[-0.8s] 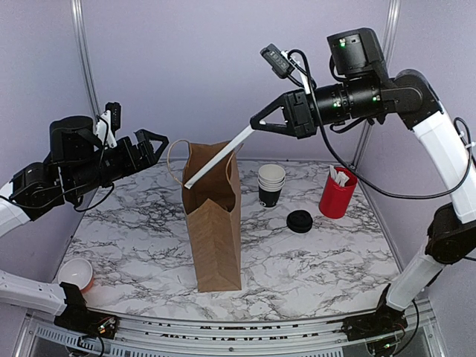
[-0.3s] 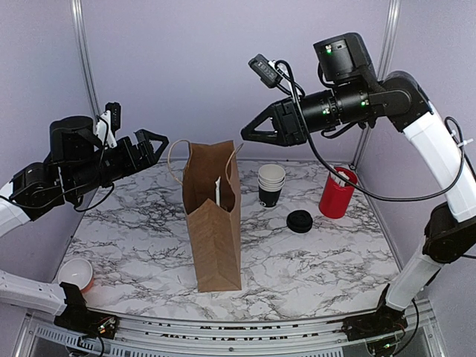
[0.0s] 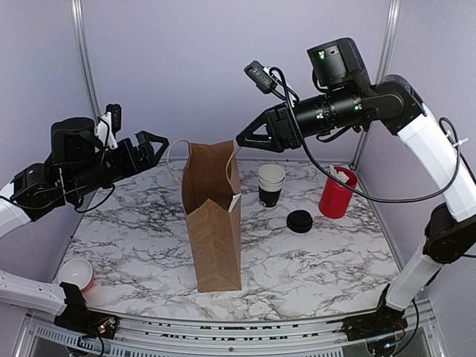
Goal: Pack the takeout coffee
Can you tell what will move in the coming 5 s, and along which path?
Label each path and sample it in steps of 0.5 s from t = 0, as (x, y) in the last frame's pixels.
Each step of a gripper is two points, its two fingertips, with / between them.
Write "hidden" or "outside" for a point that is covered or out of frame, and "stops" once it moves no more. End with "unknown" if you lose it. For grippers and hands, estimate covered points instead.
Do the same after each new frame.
robot's left gripper: (140, 154)/(167, 142) (136, 155)/(162, 142) (130, 157)/(156, 142) (121, 161)/(147, 145) (110, 173)/(134, 157) (97, 187)/(123, 174) (85, 194)/(112, 184) (72, 210)/(97, 200) (86, 203)/(112, 198) (83, 202)/(108, 196) (83, 202)/(108, 196)
robot's right gripper: (238, 142)/(245, 137) (252, 158)/(261, 148) (259, 188)/(278, 169) (297, 166)/(325, 158) (345, 182)/(373, 187) (355, 197)/(382, 201) (351, 203)/(377, 205) (348, 204)/(374, 204) (348, 195)/(374, 196) stops

